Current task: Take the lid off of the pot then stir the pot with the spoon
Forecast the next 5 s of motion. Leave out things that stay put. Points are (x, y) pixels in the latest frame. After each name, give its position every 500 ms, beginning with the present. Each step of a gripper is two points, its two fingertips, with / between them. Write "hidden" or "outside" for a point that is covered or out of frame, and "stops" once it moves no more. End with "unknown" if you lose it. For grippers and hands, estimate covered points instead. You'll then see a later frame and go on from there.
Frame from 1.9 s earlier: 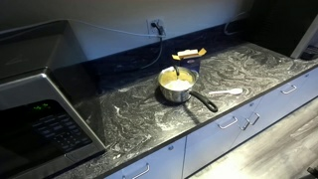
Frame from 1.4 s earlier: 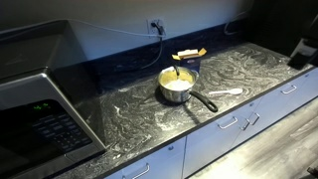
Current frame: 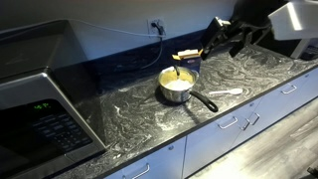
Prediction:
glass pot lid: (176, 79) (176, 79) (176, 79) (176, 79) (176, 79) (176, 79) (176, 78) (175, 74) (184, 64) (215, 58) (239, 61)
gripper: (229, 53)/(203, 56) (210, 54)/(186, 57) (196, 58)/(173, 62) (189, 62)/(168, 66) (188, 65)/(169, 69) (182, 68)/(171, 70) (177, 69)/(174, 69) (175, 63)/(172, 63) (183, 50)/(180, 51) (218, 45)/(214, 45) (240, 49)/(237, 50)

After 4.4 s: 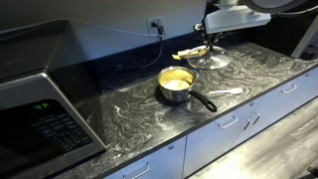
glass pot lid: (208, 58) (239, 60) (238, 64) (238, 64) (239, 63) (239, 64) (237, 65) stops
gripper: (210, 45)/(206, 45) (241, 49)/(237, 49) (239, 53)/(235, 53) (243, 52)/(240, 52) (244, 53)/(241, 53) (243, 55)/(241, 54) (242, 57)/(240, 56) (244, 57)/(237, 56) (255, 52)/(238, 49) (270, 46)/(250, 43) (269, 60)/(249, 55)

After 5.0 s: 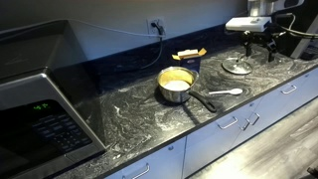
gripper: (269, 60)/(249, 55) (271, 62)/(250, 57) (263, 73)/(245, 67) (242, 86)/(229, 76) (236, 92)/(224, 82) (232, 93)/(223, 82) (223, 95)/(217, 82) (220, 95)/(214, 83) (218, 95)/(213, 84) (215, 93)/(212, 86) (214, 89)/(213, 88)

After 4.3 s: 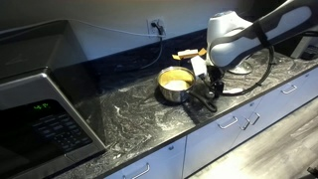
white plastic spoon: (227, 91) (228, 88) (228, 84) (229, 81) (222, 77) (216, 77) (203, 72) (187, 62) (176, 66) (171, 72) (169, 76)
gripper: (217, 96)/(212, 86) (214, 90)/(213, 87) (214, 89)/(213, 88) (217, 81)/(216, 80) (213, 75)/(212, 74) (209, 73)/(208, 72) (198, 66)/(197, 64) (183, 51)/(182, 49) (170, 58)/(169, 57) (167, 65)/(167, 64) (166, 71)/(166, 69)

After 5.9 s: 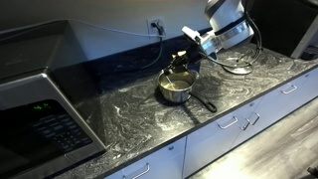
white plastic spoon: (169, 81) (174, 80) (176, 80) (175, 79) (173, 77) (170, 78) (170, 80) (172, 81) (174, 83) stops
gripper: (165, 74)/(165, 73) (171, 73)/(170, 72) (172, 72)/(172, 71) (170, 72)/(170, 71) (170, 72)/(170, 70) (167, 72)/(167, 70) (165, 74)/(165, 73) (168, 71)/(167, 70) (168, 80)/(168, 78) (173, 82)/(168, 75) (191, 69)/(180, 57)

